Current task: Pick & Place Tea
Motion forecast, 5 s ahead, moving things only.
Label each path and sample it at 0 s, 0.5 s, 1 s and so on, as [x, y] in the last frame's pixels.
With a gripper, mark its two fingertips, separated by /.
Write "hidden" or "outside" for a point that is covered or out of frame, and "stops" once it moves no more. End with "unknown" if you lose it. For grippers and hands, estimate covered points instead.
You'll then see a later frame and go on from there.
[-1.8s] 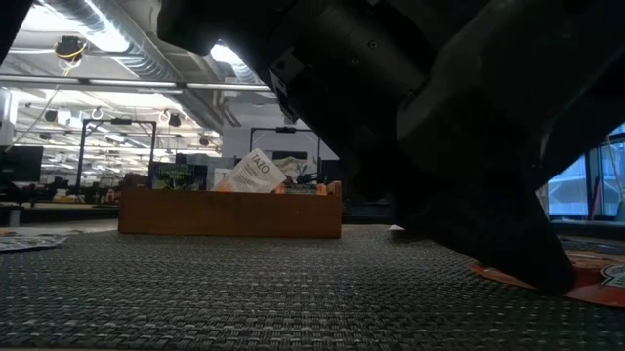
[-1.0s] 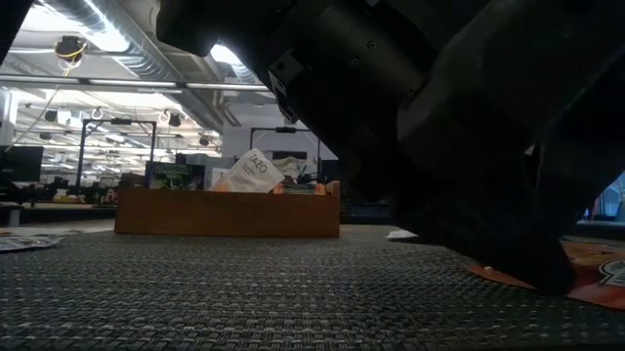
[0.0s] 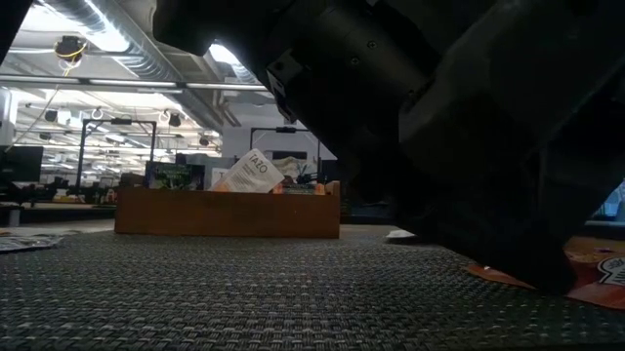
orange peach tea packet: [572, 271] [544, 229] [425, 92] [343, 15] [287, 24] [284, 79] [294, 141] [298, 173] [297, 191] [296, 201] [296, 201]
robot's left gripper: [544, 310]/[544, 310] [484, 217]/[485, 217] outside outside outside outside outside outside outside outside [253, 106]/[252, 105]
robot's right gripper: [547, 252]/[542, 259] [531, 207]/[531, 208] [418, 33]/[418, 34] outside outside [287, 97]/[287, 97] [307, 140]/[307, 140] [307, 152]/[307, 153] [309, 156]/[312, 156] [303, 154]/[310, 159] [291, 147]/[298, 156]

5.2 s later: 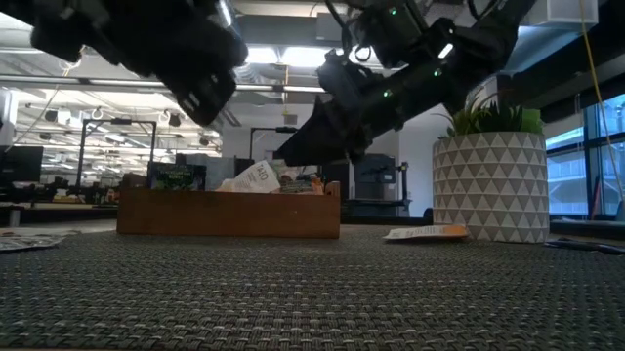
white and orange Tazo tea packet: [247, 189] [247, 189] [247, 189] [247, 189] [242, 189] [236, 179] [235, 149] [242, 137] [250, 134] [258, 148] [247, 160]
robot's left gripper: [248, 61]/[247, 60] outside outside outside outside outside outside outside outside outside outside
robot's right gripper: [278, 155]/[285, 163] [272, 174]/[281, 181] [266, 168]/[276, 176] [267, 173]/[278, 181] [261, 177]/[268, 183] [260, 177]/[261, 177] [255, 133]/[255, 133] [262, 111]/[262, 111] [267, 115]/[267, 115] [274, 141]/[274, 141] [267, 132]/[267, 132]

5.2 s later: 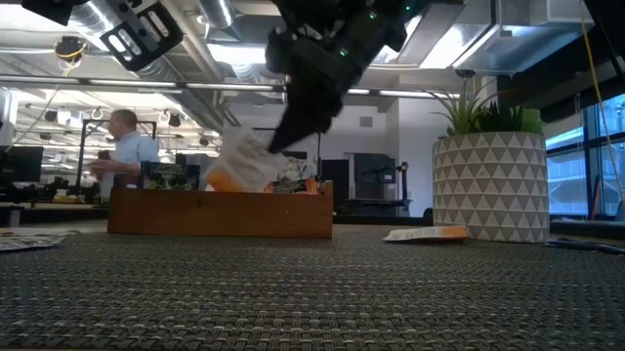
white and orange Tazo tea packet: [242, 168] [240, 166] [232, 204] stops
white and orange Tazo tea packet: [427, 233] [427, 233] [427, 233] [427, 233] [427, 233] [426, 233] [426, 233] [425, 234] [427, 234] [416, 218] [391, 160]
robot's left gripper: outside outside outside outside [227, 39]/[226, 37] [311, 88]/[309, 86] [286, 84]/[285, 82] [284, 94]/[282, 92] [282, 99]/[280, 97] [286, 103]/[284, 101] [339, 83]/[339, 80]
robot's right gripper: [270, 150]/[270, 150] [270, 155]/[270, 155] [252, 139]/[255, 141] [329, 128]/[327, 137] [442, 186]/[438, 183] [412, 187]/[425, 198] [441, 161]/[424, 152] [474, 225]/[453, 213] [465, 249]/[444, 236] [452, 240]/[451, 239] [415, 163]/[413, 161]

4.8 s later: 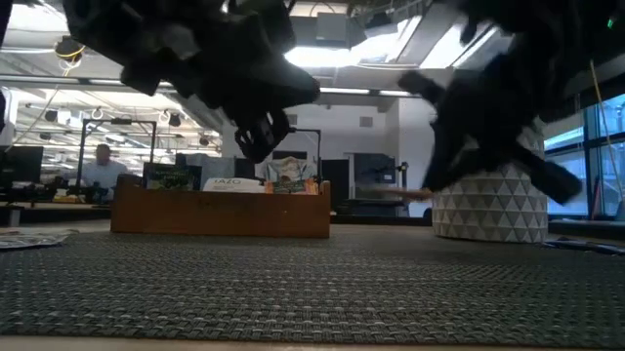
white and orange Tazo tea packet: [394, 192] [388, 121] [391, 92] [404, 96] [393, 107] [382, 103] [371, 88] [360, 74] [317, 102] [267, 140] [217, 178]
robot's left gripper: [318, 95]/[318, 93] [360, 25]/[359, 22] [361, 12]/[361, 10] [358, 97]/[361, 74] [356, 103]/[361, 72] [356, 105]/[360, 83] [357, 94]/[358, 93] [351, 68]/[351, 68] [268, 80]/[268, 79] [224, 123]/[224, 123] [223, 158]/[223, 158]
robot's right gripper: [424, 199]/[422, 197] [416, 128]/[415, 126] [423, 110]/[422, 108] [436, 114]/[434, 112] [422, 123]/[420, 120] [406, 118]/[404, 114] [403, 120]/[400, 115] [454, 175]/[431, 153] [432, 181]/[416, 163] [382, 180]/[371, 169] [380, 182]/[369, 172]

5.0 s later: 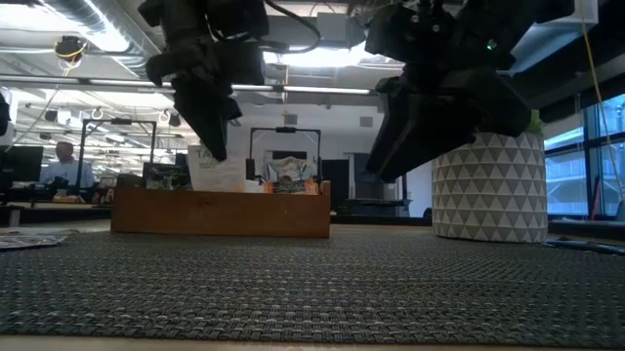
white and orange Tazo tea packet: [217, 178] [219, 183] [224, 185] [228, 189] [227, 190] stops
robot's left gripper: [223, 158]/[223, 158] [224, 164]/[224, 164] [241, 161]/[237, 159] [244, 186]/[239, 187] [244, 164]/[240, 165] [227, 160]/[221, 160] [240, 136]/[237, 135] [242, 170]/[239, 172] [241, 132]/[238, 129] [181, 109]/[171, 102] [67, 140]/[48, 132]
robot's right gripper: [380, 182]/[369, 172] [390, 201]/[379, 189] [387, 199]/[375, 187] [384, 197]/[373, 185] [379, 195]/[369, 183] [378, 196]/[367, 184] [372, 194]/[364, 183] [370, 193]/[362, 182] [370, 193]/[363, 183] [341, 167]/[339, 161] [294, 95]/[295, 104]

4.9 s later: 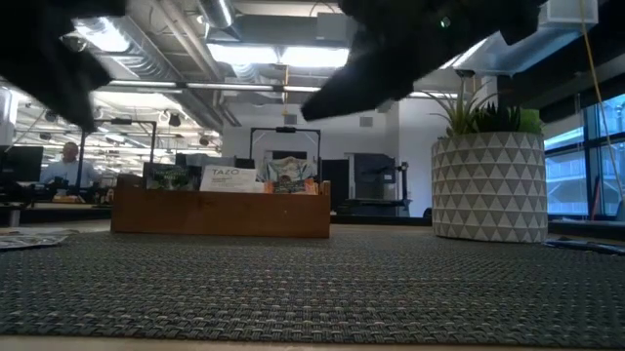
dark green mint tea packet: [19, 242] [19, 242] [12, 234] [16, 232] [31, 222] [26, 222] [21, 222] [91, 160] [158, 158] [160, 134] [173, 156]
robot's left gripper: [97, 130]/[80, 122] outside outside outside outside outside outside outside outside [30, 2]/outside [39, 3]/outside
robot's right gripper: [302, 115]/[305, 120] [242, 12]/[248, 35] [75, 71]/[110, 100] [52, 170]/[92, 195] [63, 194]/[103, 217] [47, 202]/[74, 219] [66, 210]/[67, 210] [87, 123]/[88, 124] [175, 130]/[175, 130] [180, 113]/[180, 113] [194, 136]/[194, 136]

